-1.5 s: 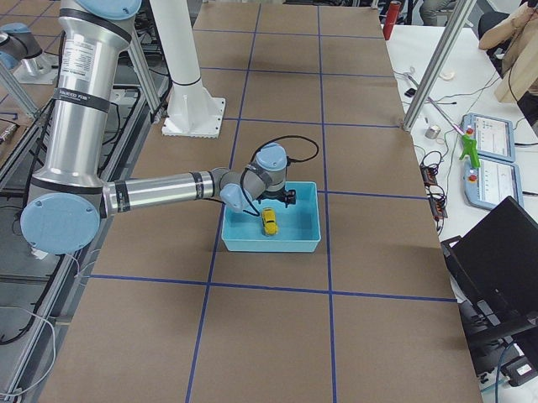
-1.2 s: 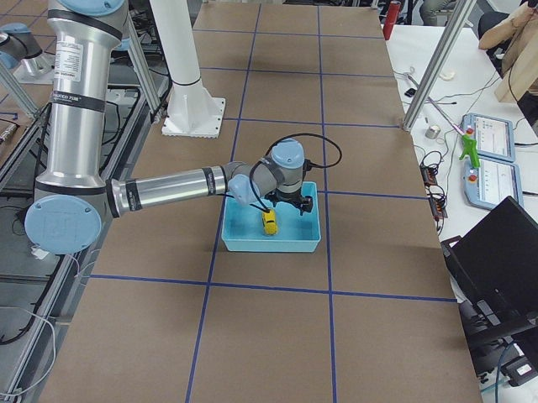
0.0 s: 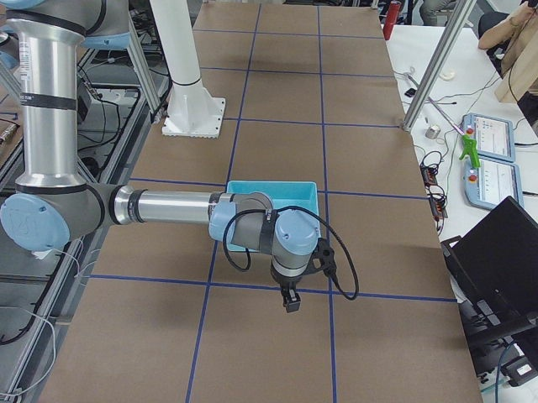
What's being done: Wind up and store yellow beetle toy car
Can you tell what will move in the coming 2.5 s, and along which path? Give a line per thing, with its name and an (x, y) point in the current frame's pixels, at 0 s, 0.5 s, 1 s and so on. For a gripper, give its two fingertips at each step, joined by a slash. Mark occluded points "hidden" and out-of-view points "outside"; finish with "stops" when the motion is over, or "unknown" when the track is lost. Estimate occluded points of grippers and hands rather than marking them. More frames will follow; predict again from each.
robot's right gripper: (278, 272)/(287, 304) (296, 289)/(290, 322) (298, 285)/(292, 316) (300, 267)/(297, 297) (303, 255)/(299, 284) (308, 250)/(304, 278)

